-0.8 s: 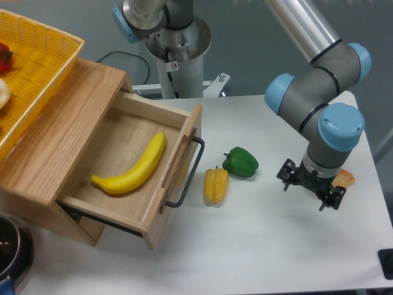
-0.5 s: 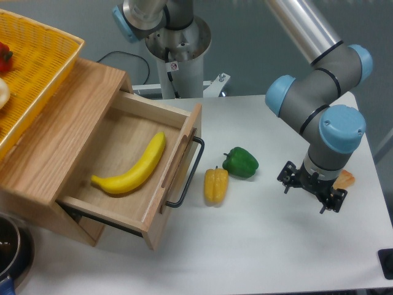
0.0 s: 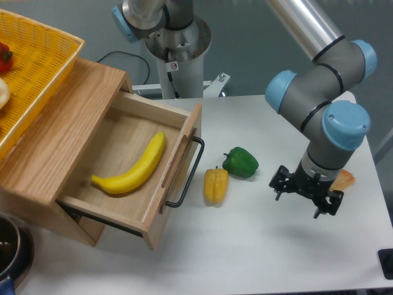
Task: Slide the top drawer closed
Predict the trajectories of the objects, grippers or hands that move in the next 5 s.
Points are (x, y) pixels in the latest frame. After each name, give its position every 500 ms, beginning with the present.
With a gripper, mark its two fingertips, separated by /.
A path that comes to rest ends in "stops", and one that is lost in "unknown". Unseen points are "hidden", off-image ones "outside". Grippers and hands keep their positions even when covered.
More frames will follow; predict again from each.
wooden top drawer with black handle: (135, 167) (135, 167) (135, 167) (134, 166) (129, 165) (110, 158) (91, 152) (73, 145) (62, 142) (58, 141) (56, 140)
yellow banana: (134, 170) (134, 170) (134, 170) (133, 169) (128, 168) (112, 162) (95, 156) (82, 151) hidden hidden hidden
gripper: (316, 214)/(281, 197) (275, 206)/(237, 193) (244, 195)/(227, 188) (214, 193)/(211, 192) (188, 186)/(185, 185) (167, 183)/(163, 181) (149, 179)/(145, 177) (130, 177)/(126, 175) (117, 174)/(111, 171) (116, 173)/(110, 170) (109, 171)/(104, 168)

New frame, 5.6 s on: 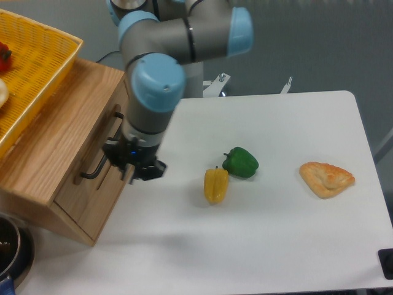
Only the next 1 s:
gripper: (129, 181)/(118, 176) (238, 196)/(203, 177) (325, 204)/(295, 180)

